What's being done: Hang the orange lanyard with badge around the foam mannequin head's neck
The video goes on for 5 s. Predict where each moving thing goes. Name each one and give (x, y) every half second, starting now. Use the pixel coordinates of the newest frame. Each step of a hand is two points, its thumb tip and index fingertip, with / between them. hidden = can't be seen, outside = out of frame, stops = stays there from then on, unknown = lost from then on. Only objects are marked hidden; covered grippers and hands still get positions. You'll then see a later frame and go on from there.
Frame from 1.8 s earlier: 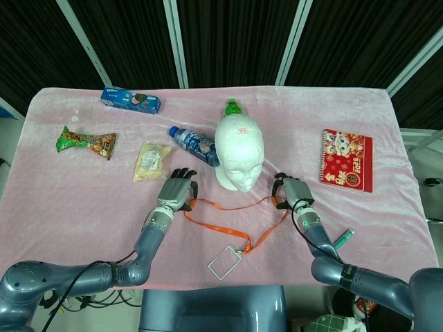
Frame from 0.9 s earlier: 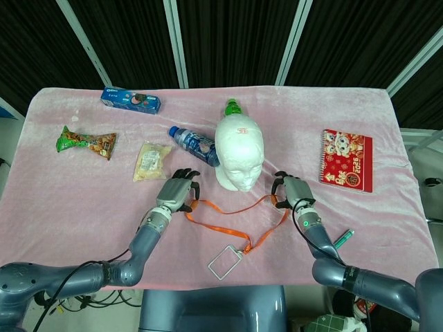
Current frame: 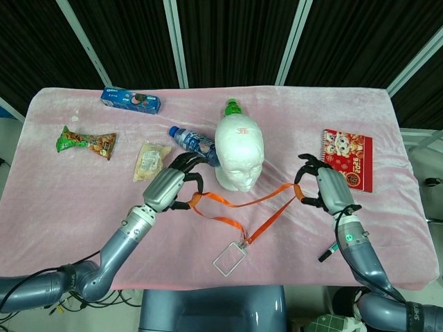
orange lanyard with badge holder: (240, 221) (243, 191) (244, 165) (238, 152) (233, 146) (229, 153) (227, 158) stops
left robot hand: (199, 195)/(200, 192) (199, 167)/(200, 165) (198, 142)/(198, 139) (191, 123)/(191, 120) (181, 114)/(181, 111) (181, 129)/(180, 117) (187, 143)/(185, 112) (187, 144)/(183, 105) (145, 167)/(140, 126) (92, 205)/(83, 164) (68, 225)/(56, 186)
right robot hand: (296, 185)/(296, 183) (286, 155)/(286, 152) (277, 126)/(278, 124) (275, 107)/(276, 104) (275, 101)/(276, 99) (265, 114)/(267, 106) (260, 124)/(267, 97) (295, 125)/(307, 92) (357, 148)/(362, 125) (354, 184)/(350, 167) (308, 202)/(299, 189)

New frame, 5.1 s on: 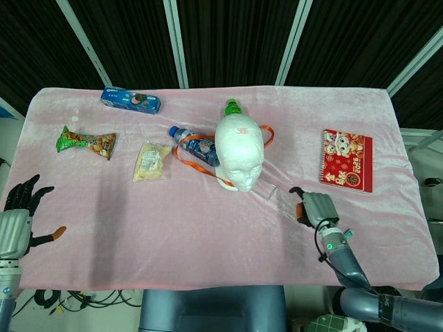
orange lanyard with badge holder: (226, 158) (226, 158) (226, 158) (226, 159) (226, 160) (226, 161) (227, 163) (229, 167) (231, 174) (232, 182) (234, 190)
left robot hand: (66, 227)/(54, 187) (65, 227)/(52, 188) (65, 225)/(51, 187) (64, 223)/(49, 185) (64, 223)/(48, 185) stops
right robot hand: (298, 204)/(289, 191) (273, 203)/(265, 191) (273, 201)/(266, 190) (273, 203)/(266, 195) (272, 206)/(264, 200) (269, 211)/(260, 206) (266, 217)/(258, 211) (264, 223)/(255, 217) (260, 231)/(251, 226) (258, 241)/(248, 237) (260, 253)/(250, 249)

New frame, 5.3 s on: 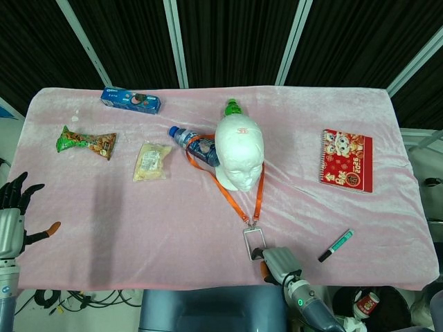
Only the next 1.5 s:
left robot hand: (60, 222)/(44, 185) (61, 223)/(46, 185) (60, 225)/(47, 188) (60, 232)/(47, 194)
right robot hand: (263, 261)/(253, 257) (260, 261)/(248, 241) (301, 244)/(299, 213) (351, 235)/(357, 200)

